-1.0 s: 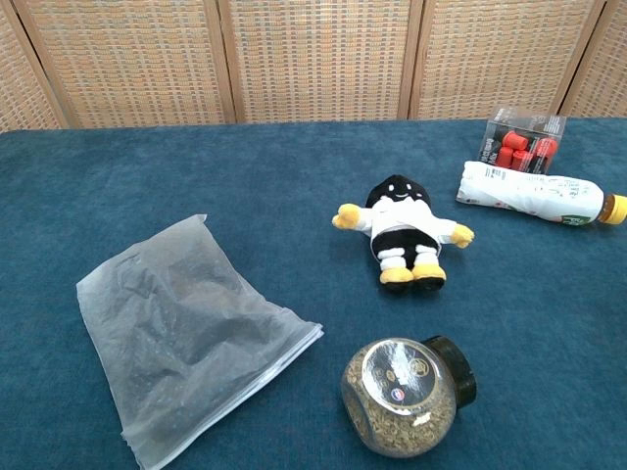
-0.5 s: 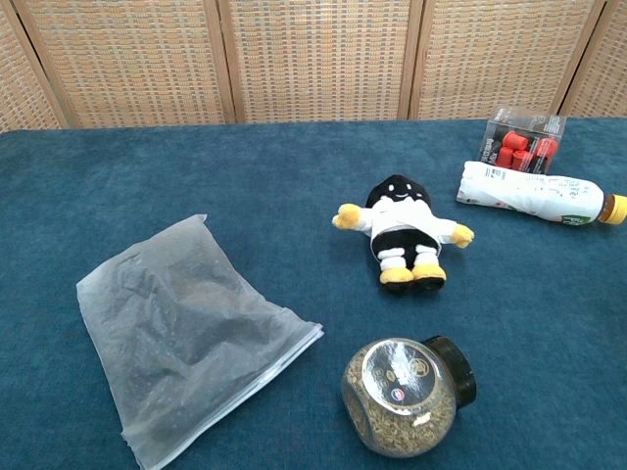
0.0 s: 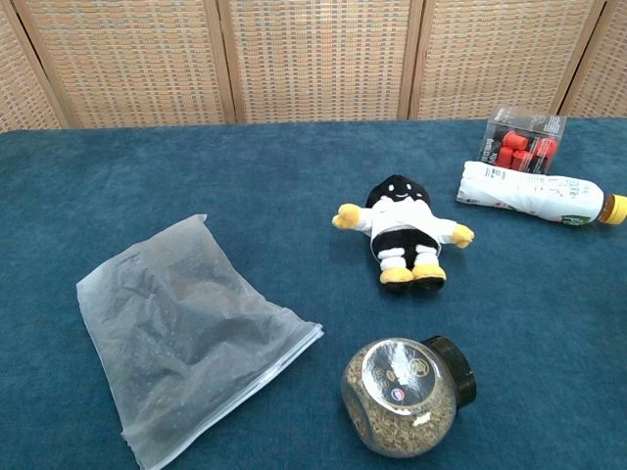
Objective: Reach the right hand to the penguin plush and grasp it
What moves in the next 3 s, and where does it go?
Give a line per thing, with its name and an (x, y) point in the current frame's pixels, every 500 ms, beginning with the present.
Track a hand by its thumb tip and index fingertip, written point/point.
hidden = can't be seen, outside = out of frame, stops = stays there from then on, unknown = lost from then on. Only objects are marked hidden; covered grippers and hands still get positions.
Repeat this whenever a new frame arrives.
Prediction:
robot hand: outside (585, 210)/(541, 97) (390, 188)/(369, 132) (333, 210)/(318, 167) (330, 225)/(318, 188) (340, 227)/(331, 195) (350, 230)/(344, 202)

